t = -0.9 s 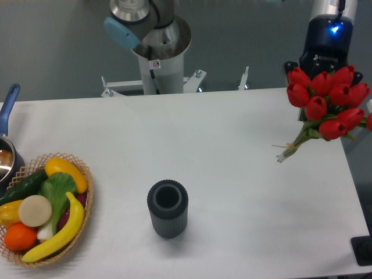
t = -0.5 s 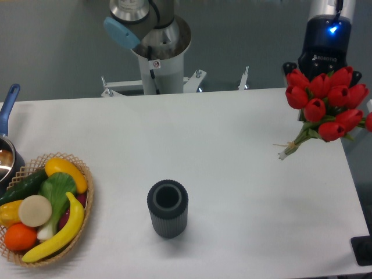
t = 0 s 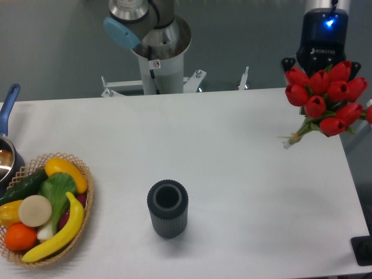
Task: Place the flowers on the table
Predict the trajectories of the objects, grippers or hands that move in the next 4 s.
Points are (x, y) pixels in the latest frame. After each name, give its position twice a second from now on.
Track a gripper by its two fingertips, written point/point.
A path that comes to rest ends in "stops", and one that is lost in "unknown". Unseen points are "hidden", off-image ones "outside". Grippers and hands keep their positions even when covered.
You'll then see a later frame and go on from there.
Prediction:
red tulip bouquet: (325, 101) (316, 110) (284, 141) (254, 161) (244, 167) (233, 175) (230, 177) stops
gripper: (322, 117)/(300, 114) (319, 110)/(299, 111) (293, 130)/(276, 129) (263, 151)/(250, 147) (254, 161)/(242, 155) (247, 166)/(235, 159) (251, 168)/(225, 153) (261, 153)/(232, 141) (279, 122)/(246, 110)

